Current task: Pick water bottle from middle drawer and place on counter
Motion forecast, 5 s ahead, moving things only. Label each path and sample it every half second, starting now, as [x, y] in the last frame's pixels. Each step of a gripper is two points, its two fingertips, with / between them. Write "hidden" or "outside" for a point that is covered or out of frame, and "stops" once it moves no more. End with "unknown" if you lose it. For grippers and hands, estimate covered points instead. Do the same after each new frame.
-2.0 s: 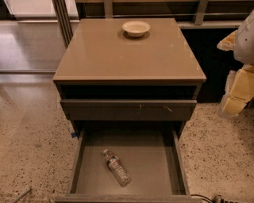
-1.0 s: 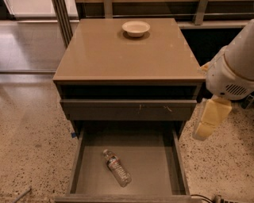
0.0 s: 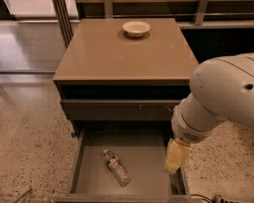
robot gripper with yellow fingers: [168, 171]/[174, 111] [158, 181]/[168, 124] [144, 188]/[158, 135] [128, 193]/[145, 145] [122, 199]/[140, 153] [113, 196]/[132, 154] [111, 186]/[129, 147] [106, 174]/[124, 138] [100, 172]/[119, 136] [98, 181]/[117, 146] [95, 188]/[115, 153]

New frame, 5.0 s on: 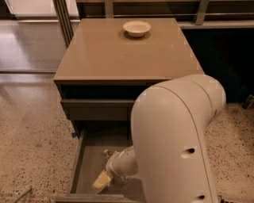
clear plastic water bottle: [117, 169] [117, 169] hidden [117, 169] [117, 169] [117, 168] [117, 167] [116, 168] [115, 168] [106, 149] [96, 129]
robot gripper with yellow fingers: [95, 188]/[115, 153] [96, 187]/[116, 152] [104, 180]/[123, 149] [103, 179]/[125, 151] [104, 180]/[127, 153] [107, 174]/[122, 156] [110, 170]/[119, 157] [109, 170]/[119, 158] [108, 170]/[118, 158] [98, 152]/[108, 140] [87, 133]/[97, 121]

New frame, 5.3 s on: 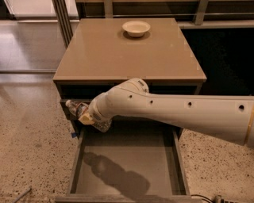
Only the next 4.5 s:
clear plastic water bottle: [89, 116] [85, 99] [82, 83] [82, 65] [90, 47] [100, 32] [117, 23] [116, 38] [116, 53] [116, 53]
robot gripper with yellow fingers: [80, 121]/[90, 109] [76, 105]/[86, 92] [73, 89]/[83, 76] [73, 72]/[83, 60] [82, 54]/[90, 42] [93, 39]/[100, 27] [109, 28]/[117, 17] [109, 42]/[117, 31] [109, 57]/[117, 46] [109, 57]/[117, 45]

